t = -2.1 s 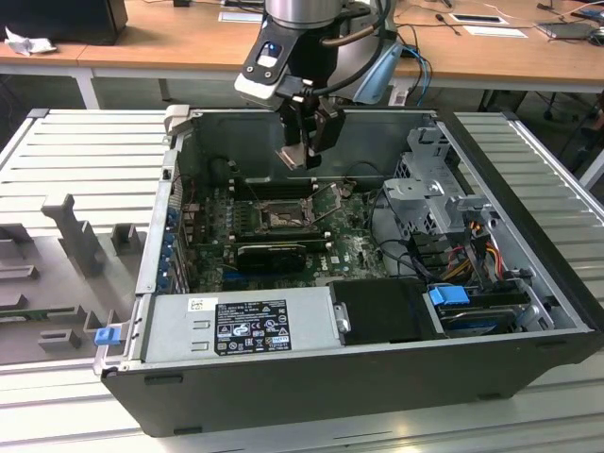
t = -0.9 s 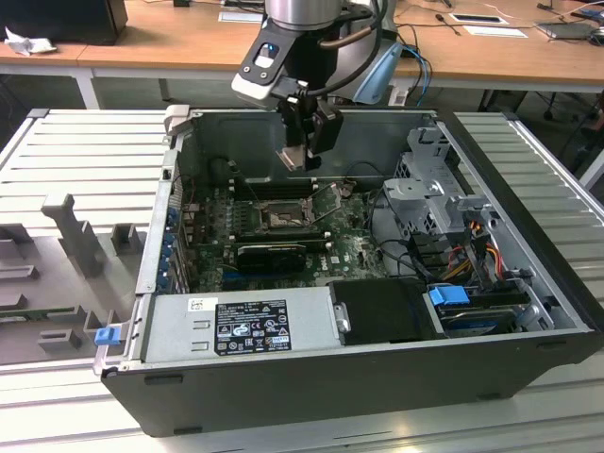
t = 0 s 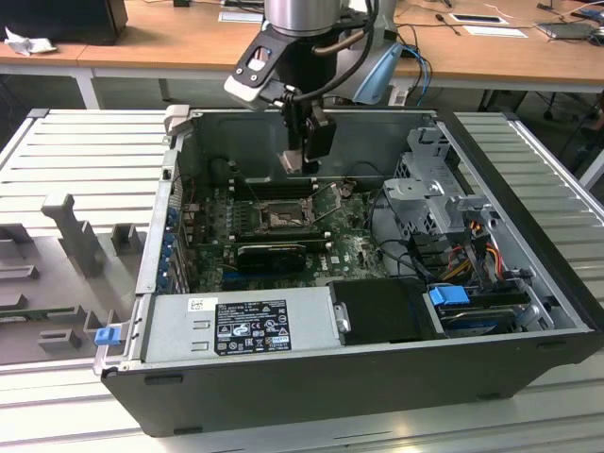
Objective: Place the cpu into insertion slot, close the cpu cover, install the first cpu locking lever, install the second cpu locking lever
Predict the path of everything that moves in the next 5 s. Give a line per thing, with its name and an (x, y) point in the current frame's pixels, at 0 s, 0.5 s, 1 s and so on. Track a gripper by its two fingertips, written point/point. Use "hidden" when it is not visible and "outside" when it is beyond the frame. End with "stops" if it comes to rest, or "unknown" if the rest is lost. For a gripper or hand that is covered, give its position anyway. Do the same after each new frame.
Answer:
silver CPU chip: (297, 160) (296, 164) (295, 167) (294, 170) (294, 172) (293, 174) (293, 176) (293, 178) (293, 179) (293, 182) (292, 184)
gripper: (312, 186)/(299, 165) (310, 190)/(298, 169) (309, 193)/(297, 172) (309, 196)/(297, 175) (309, 198)/(297, 178) (308, 200)/(297, 179) (308, 202)/(296, 181) (308, 204)/(296, 183) (308, 205)/(296, 184) stops

